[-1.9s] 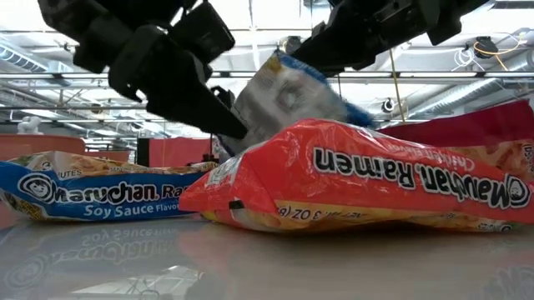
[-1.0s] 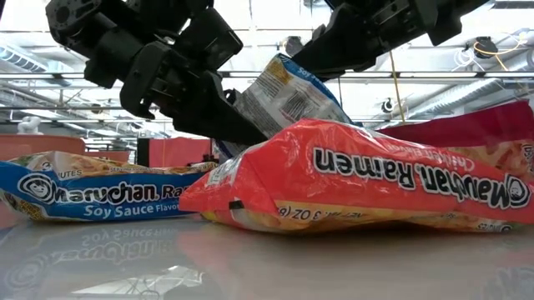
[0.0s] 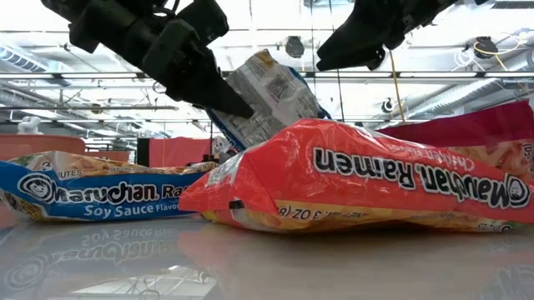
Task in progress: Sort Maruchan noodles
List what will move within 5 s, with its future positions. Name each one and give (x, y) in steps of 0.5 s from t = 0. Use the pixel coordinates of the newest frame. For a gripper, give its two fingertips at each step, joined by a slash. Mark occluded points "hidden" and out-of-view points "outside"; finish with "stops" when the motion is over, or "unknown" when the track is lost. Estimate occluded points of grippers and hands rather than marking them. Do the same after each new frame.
blue ramen packet: (267, 110) (269, 108) (270, 106) (271, 105) (272, 106) (279, 125) (291, 126) (318, 104) (342, 104) (355, 109) (369, 112)
robot's left gripper: (251, 116)/(251, 114) (254, 112)/(254, 110) (256, 108)/(257, 106) (256, 108)/(257, 106) (255, 108)/(256, 105) (239, 129)/(244, 125) (225, 115)/(229, 116) (219, 80)/(220, 76) (208, 95)/(208, 89) (206, 96)/(203, 87) (210, 92)/(207, 86)
robot's right gripper: (318, 58)/(319, 69) (301, 65)/(303, 80) (285, 96)/(289, 103) (286, 105)/(286, 109) (288, 110)/(288, 113) (306, 134)/(305, 135) (311, 124)/(311, 123) (334, 94)/(336, 93) (355, 100)/(357, 96) (369, 109)/(368, 103) (381, 102)/(380, 95)

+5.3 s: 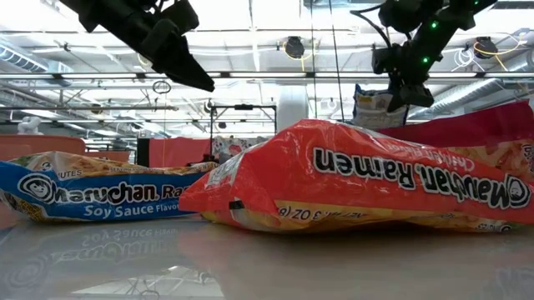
blue ramen packet: (380, 114) (385, 134) hidden hidden hidden hidden hidden hidden hidden hidden hidden
robot's left gripper: (214, 89)/(213, 85) (219, 87)/(217, 81) (226, 103)/(225, 98) (229, 101)/(228, 96) (229, 102)/(228, 96) (228, 102)/(228, 96) (226, 105)/(225, 99) (226, 105)/(225, 100) (226, 105)/(225, 100) (223, 109)/(220, 105) (221, 111)/(220, 105)
robot's right gripper: (390, 106)/(388, 99) (396, 124)/(393, 117) (408, 138)/(402, 128) (410, 145)/(403, 133) (425, 149)/(417, 138) (423, 147)/(417, 138) (419, 141)/(414, 129) (417, 144)/(416, 143) (413, 159)/(413, 159) (401, 138)/(401, 138) (368, 93)/(368, 93)

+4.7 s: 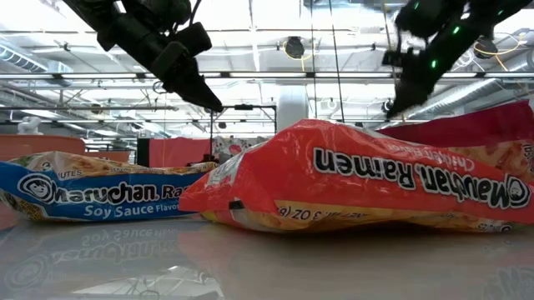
robot's left gripper: (222, 110)/(219, 106) (221, 111)/(220, 104) (229, 90)/(225, 80) (224, 92)/(220, 81) (215, 101)/(211, 91) (218, 91)/(212, 78) (215, 84)/(205, 68) (221, 78)/(211, 62) (226, 71)/(215, 56) (225, 71)/(215, 57) (239, 50)/(241, 34)
robot's right gripper: (386, 112)/(386, 112) (369, 91)/(369, 91) (387, 121)/(387, 121) (356, 153)/(356, 154) (318, 170)/(320, 169) (324, 184)/(325, 180) (325, 183)/(325, 182) (332, 194)/(334, 192) (335, 199)/(336, 199) (320, 153)/(320, 153) (315, 114)/(315, 114)

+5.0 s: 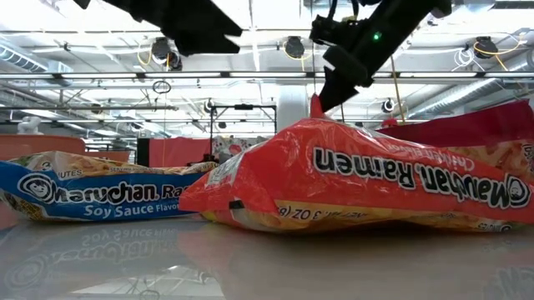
red-orange ramen packet: (324, 144) (315, 148) (317, 150) (316, 150) (315, 151) (315, 150) (315, 151) (315, 151) (313, 150) (311, 151) (309, 135)
robot's left gripper: (239, 50)/(241, 34) (250, 55)/(252, 39) (274, 119)/(286, 120) (294, 135)/(311, 130) (294, 145)/(314, 139) (297, 146)/(317, 144) (294, 142)/(313, 142) (304, 153)/(321, 145) (300, 150)/(319, 141) (305, 148)/(313, 145) (307, 131)/(313, 129)
robot's right gripper: (315, 114)/(315, 114) (308, 107)/(308, 107) (314, 113)/(314, 113) (315, 114)/(315, 114) (309, 113)/(309, 113) (308, 115)/(308, 115) (331, 132)/(331, 132) (333, 134)/(333, 134) (324, 129)/(324, 129) (325, 129)/(325, 129) (346, 95)/(348, 98)

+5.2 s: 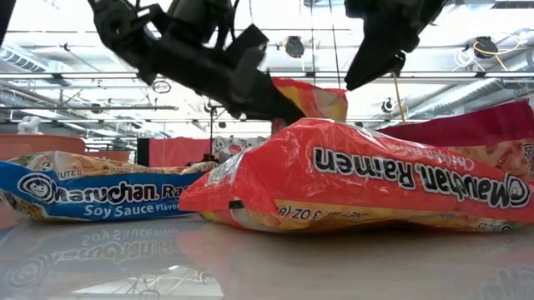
red-orange ramen packet: (308, 124) (287, 127) (273, 137) (269, 140) (273, 142) (276, 142) (272, 136) (250, 106) (259, 94) (261, 104) (255, 132)
robot's left gripper: (296, 117)/(301, 115) (275, 128)/(276, 129) (274, 131)/(274, 132) (270, 136)/(269, 137) (273, 131)/(271, 133) (272, 131)/(272, 133) (224, 113)/(230, 114) (182, 116)/(189, 118) (194, 107)/(202, 107) stops
robot's right gripper: (348, 82)/(349, 88) (302, 99)/(303, 99) (294, 126)/(297, 120) (282, 116)/(286, 116) (287, 151)/(287, 148) (299, 148)/(298, 146) (294, 146)/(294, 144) (257, 102)/(261, 106) (265, 84)/(270, 88) (266, 104)/(271, 109) (259, 133)/(265, 139)

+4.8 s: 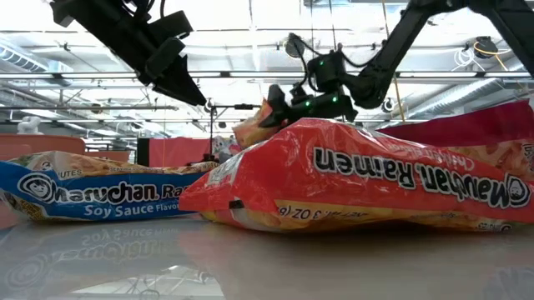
red-orange ramen packet: (257, 127) (253, 139) (253, 146) (254, 152) (255, 158) (264, 153) (269, 139) (266, 137) (255, 150) (251, 156) (250, 160)
robot's left gripper: (198, 104)/(205, 104) (199, 103)/(206, 103) (202, 101)/(209, 101) (202, 101)/(209, 101) (202, 101)/(209, 101) (202, 101)/(209, 101) (209, 94)/(216, 91) (213, 89)/(220, 85) (214, 87)/(221, 84) (214, 87)/(221, 85) (221, 74)/(228, 72)
robot's right gripper: (262, 126)/(267, 132) (257, 138)/(264, 144) (260, 146)/(267, 150) (262, 139)/(272, 144) (278, 143)/(279, 143) (292, 128)/(293, 128) (281, 107)/(281, 107) (271, 109)/(271, 109) (261, 128)/(261, 128) (254, 131)/(255, 131) (277, 150)/(285, 150)

